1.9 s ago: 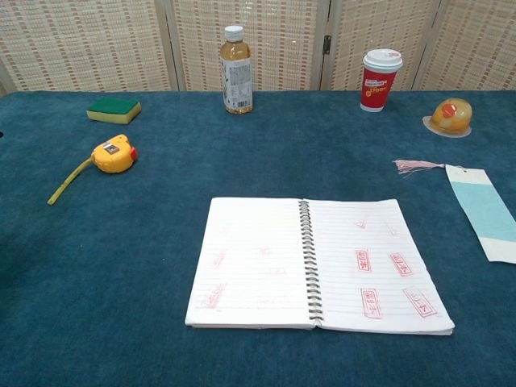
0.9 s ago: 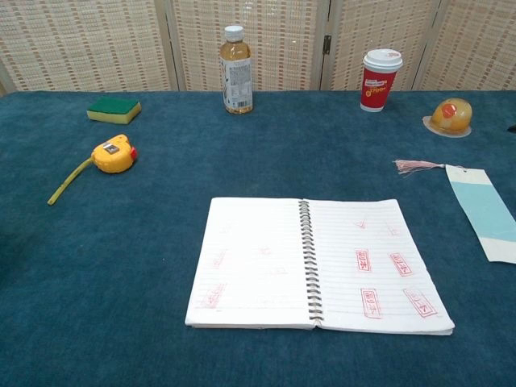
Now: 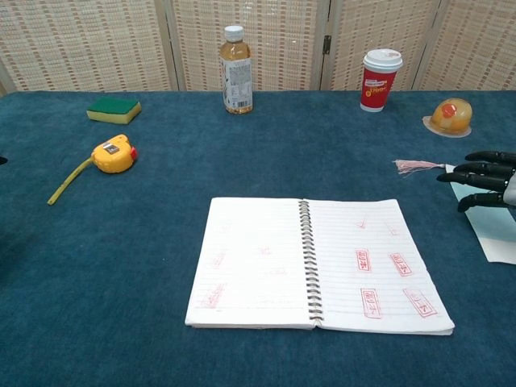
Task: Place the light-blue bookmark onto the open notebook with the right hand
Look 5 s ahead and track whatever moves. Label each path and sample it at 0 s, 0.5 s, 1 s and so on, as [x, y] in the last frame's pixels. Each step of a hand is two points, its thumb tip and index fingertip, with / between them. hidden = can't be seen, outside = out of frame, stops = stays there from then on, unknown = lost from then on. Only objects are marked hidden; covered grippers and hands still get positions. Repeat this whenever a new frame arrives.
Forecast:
light-blue bookmark with pink tassel: [486, 213] [490, 211] [490, 203] [467, 184] [404, 191] [367, 222] [362, 241] [348, 250] [335, 253] stops
right robot hand: [514, 237]/[460, 210] [514, 235]/[468, 216] [514, 224]/[468, 199] [492, 205]/[446, 176] [430, 212]/[381, 186] [394, 243]/[342, 218] [389, 261]/[337, 237] [387, 268]/[322, 239] [390, 255]/[321, 218] [383, 232]/[326, 193] [367, 227]/[317, 195]

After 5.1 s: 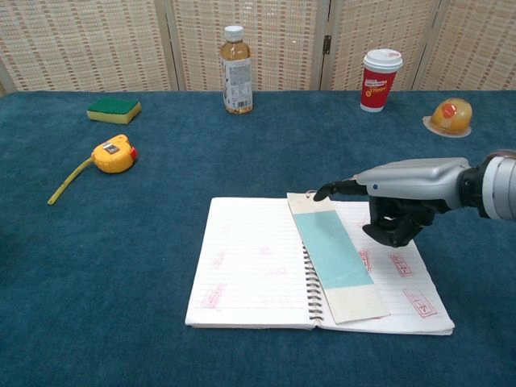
light-blue bookmark with pink tassel: [335, 253] [335, 253] [335, 253] [337, 252] [349, 256] [352, 257] [352, 257] [355, 260] [360, 267] stops
right robot hand: [364, 228]/[315, 198] [343, 228]/[298, 201] [333, 225]/[291, 198] [330, 226]/[290, 200] [348, 227]/[308, 202] [362, 220]/[322, 195] [367, 211]/[329, 187] [364, 218]/[327, 196] [375, 217]/[336, 195] [387, 212]/[340, 187] [439, 273]/[369, 243]

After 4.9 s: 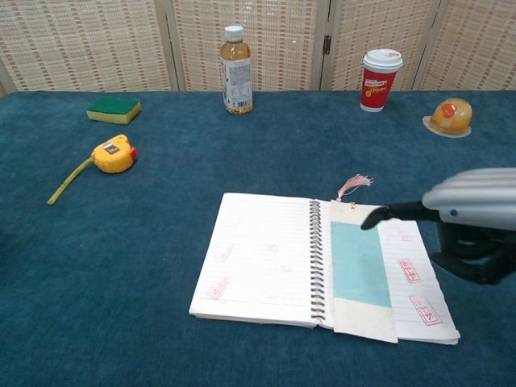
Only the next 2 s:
right robot hand: [431, 257]/[363, 227] [470, 338]/[392, 307] [482, 385]/[397, 347] [477, 377]/[389, 339] [485, 353]/[394, 313]

